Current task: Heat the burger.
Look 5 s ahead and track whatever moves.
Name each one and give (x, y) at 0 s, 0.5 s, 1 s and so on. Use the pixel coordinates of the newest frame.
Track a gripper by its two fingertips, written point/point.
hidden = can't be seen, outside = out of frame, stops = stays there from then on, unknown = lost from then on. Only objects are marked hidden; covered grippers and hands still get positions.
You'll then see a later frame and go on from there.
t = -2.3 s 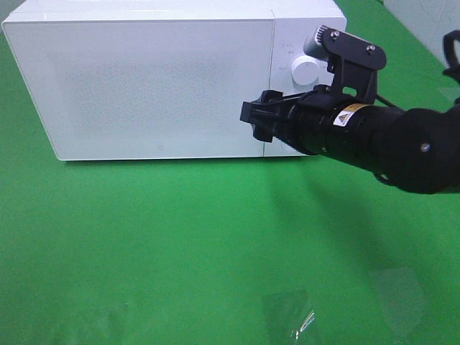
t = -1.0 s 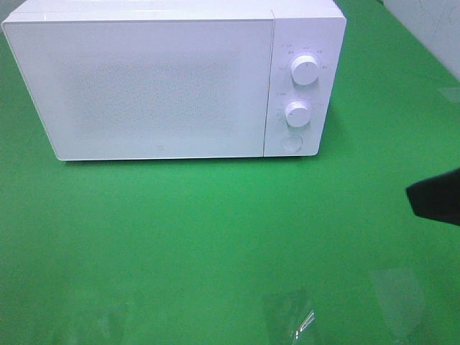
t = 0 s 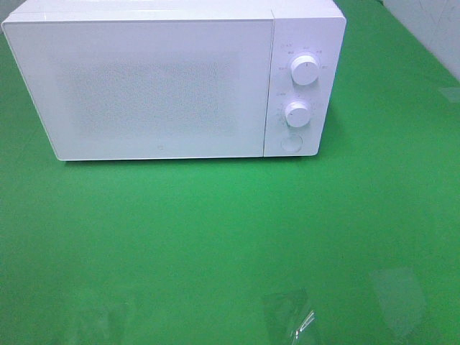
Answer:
black robot gripper: outside outside outside outside outside outside outside (417, 90)/(423, 90) (372, 117)/(378, 117) (320, 148)/(325, 149) (315, 149)/(318, 153)

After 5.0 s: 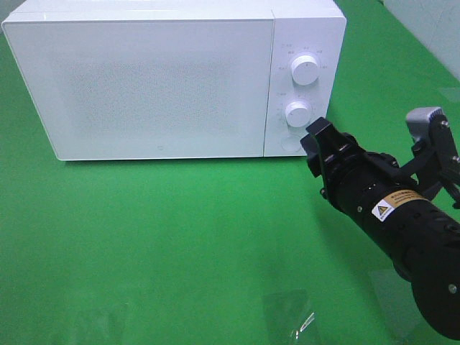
white microwave door: (147, 90) (147, 90) (147, 90) (147, 90) (147, 90) (147, 90) (147, 90) (146, 94) (113, 130) (84, 154) (77, 158)
black robot gripper: (315, 149)/(318, 153) (311, 151)/(313, 155) (307, 153)/(308, 157) (303, 155)/(303, 160) (299, 150)/(299, 154) (294, 144)/(294, 148) stops

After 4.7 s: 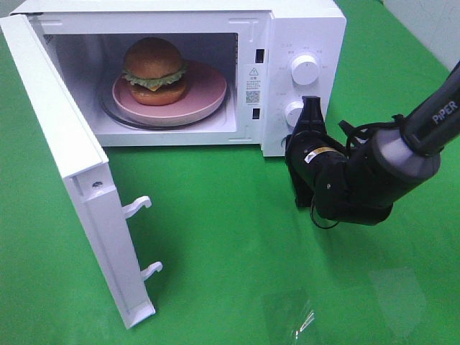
black robot gripper: (292, 142)/(292, 146) (291, 143)/(291, 147) (290, 131)/(291, 136) (286, 117)/(291, 119) (295, 100)/(304, 95) (307, 104)/(313, 88) (319, 114)/(319, 88) (316, 117)/(313, 83) (298, 114)/(296, 76) (263, 108)/(259, 66) (227, 105)/(224, 62)

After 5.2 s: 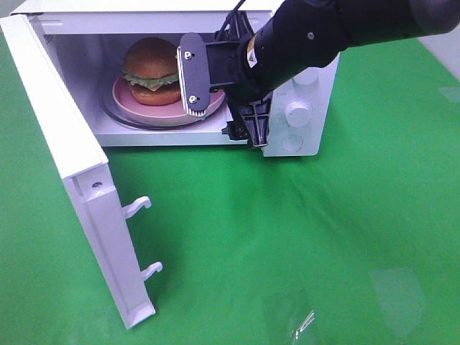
pink plate: (170, 93) (170, 93) (170, 93) (173, 94) (175, 96) (178, 97) (175, 105) (173, 115) (184, 127) (213, 138) (257, 160)
burger with lettuce and cheese: (154, 72) (154, 72) (154, 72) (158, 73) (161, 73) (165, 74) (160, 81) (155, 92) (164, 103) (193, 111) (236, 129)
black robot gripper: (216, 105)/(213, 63) (198, 115)/(195, 78) (185, 118)/(183, 86) (186, 118)/(184, 94) (186, 117)/(185, 102) (186, 117)/(185, 110) (194, 125)/(193, 118) (206, 136)/(204, 129) (228, 149)/(226, 142) (265, 160)/(263, 152) (319, 184)/(316, 176)

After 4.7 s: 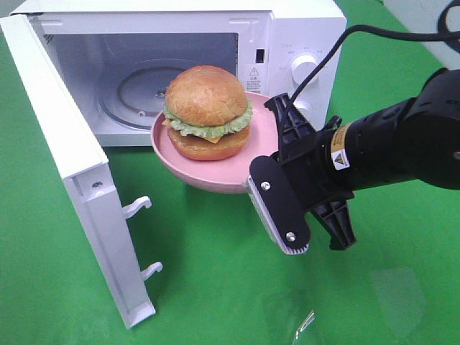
pink plate: (227, 142) (276, 173) (332, 184) (393, 177) (455, 170) (459, 164) hidden hidden hidden (459, 238) (459, 238)
burger with lettuce and cheese: (207, 113) (255, 140) (316, 151) (388, 147) (459, 144) hidden hidden hidden hidden hidden hidden
black robot gripper: (283, 164)/(280, 157) (343, 197)/(340, 190) (389, 209)/(387, 202) (425, 203)/(423, 195) (459, 197)/(459, 189) outside outside outside outside (435, 230)/(441, 220) (444, 216)/(451, 202)

